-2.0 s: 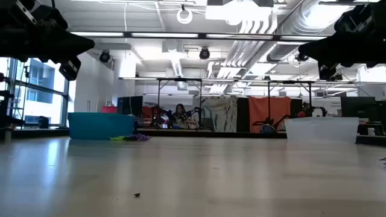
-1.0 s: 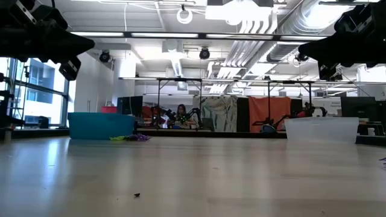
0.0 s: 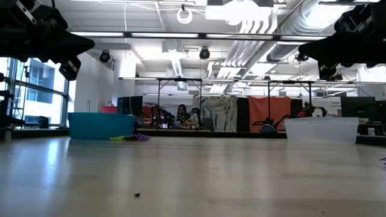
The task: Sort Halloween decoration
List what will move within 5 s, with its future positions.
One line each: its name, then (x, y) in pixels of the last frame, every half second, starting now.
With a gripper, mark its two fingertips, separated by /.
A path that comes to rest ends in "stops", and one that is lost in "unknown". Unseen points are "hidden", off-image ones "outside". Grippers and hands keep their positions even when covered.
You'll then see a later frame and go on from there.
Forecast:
robot's right gripper: (299, 50)/(299, 50) (299, 50)/(299, 50) (299, 50)/(299, 50) (303, 13)/(303, 13) (292, 30)/(292, 37) outside outside outside outside (361, 83)/(361, 83) outside

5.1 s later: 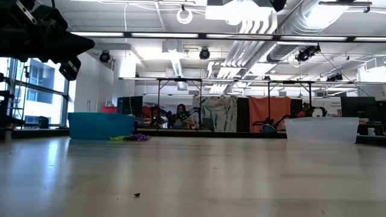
robot's left gripper: (94, 46)/(94, 46) (94, 46)/(94, 46) (94, 46)/(94, 46) (94, 46)/(94, 46) (94, 46)/(94, 46) (94, 46)/(94, 46) (94, 46)/(94, 46) (94, 46)/(94, 46) (95, 35)/(95, 35) (109, 25)/(108, 21) (146, 22)/(148, 9)
robot's right gripper: outside (271, 62)/(271, 62) (304, 101)/(304, 101) (306, 120)/(306, 120) (305, 128)/(305, 128) (307, 131)/(308, 131) (302, 130)/(313, 129) (273, 64)/(280, 68) (262, 8)/(262, 10) (262, 5)/(262, 6) (274, 7)/(274, 7)

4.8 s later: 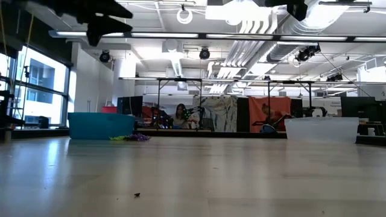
robot's left gripper: (135, 30)/(135, 19) (152, 26)/(156, 12) (121, 100)/(126, 101) (115, 129)/(111, 134) (115, 131)/(111, 135) (113, 137)/(112, 138) (117, 99)/(117, 99) (116, 113)/(114, 112) (116, 129)/(110, 131) (116, 139)/(111, 141) (115, 135)/(115, 135)
robot's right gripper: (267, 6)/(267, 6) (274, 7)/(274, 7) (264, 10)/(264, 10) (255, 29)/(255, 29) (253, 34)/(253, 34) stops

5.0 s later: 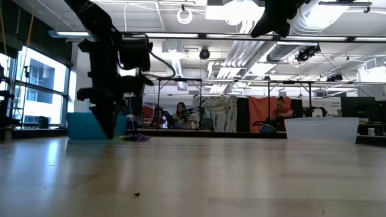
green toy spider: (113, 137) (126, 53) hidden hidden hidden hidden hidden hidden hidden hidden hidden
robot's left gripper: (115, 135)/(115, 135) (130, 47)/(130, 47) (123, 58)/(123, 58) (107, 109)/(107, 109) (103, 122)/(103, 122) (100, 126)/(100, 126) (100, 127)/(99, 127) (121, 102)/(121, 101) (162, 32)/(162, 25) (168, 24)/(170, 15) (168, 24)/(170, 16)
robot's right gripper: (252, 36)/(252, 36) (251, 35)/(251, 35) (251, 35)/(251, 35) (244, 29)/(244, 29) (244, 31)/(244, 31) (244, 31)/(244, 31) (244, 31)/(244, 31) (241, 27)/(241, 27) (243, 29)/(243, 29) (282, 22)/(282, 22) outside

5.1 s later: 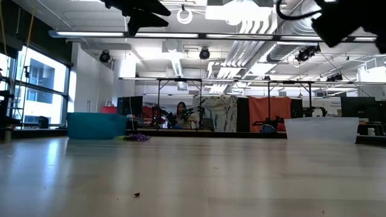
robot's left gripper: (168, 24)/(170, 16) (168, 24)/(170, 16) (168, 24)/(170, 16) (168, 22)/(170, 13) (165, 15)/(167, 7) (165, 15)/(167, 7) (165, 16)/(167, 8) (165, 16)/(167, 8) (165, 16)/(166, 8) (164, 19)/(166, 12) (164, 20)/(166, 13)
robot's right gripper: outside outside outside outside (351, 64)/(351, 64) outside outside outside outside outside outside

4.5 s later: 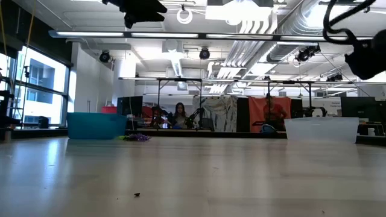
robot's left gripper: (164, 19)/(166, 12) (164, 20)/(166, 13) (163, 21)/(166, 15) outside outside outside stops
robot's right gripper: outside outside outside outside (272, 3)/(272, 3) outside (248, 28)/(248, 28) (319, 103)/(319, 103) (314, 122)/(314, 122) (315, 129)/(322, 129) (273, 80)/(282, 84)

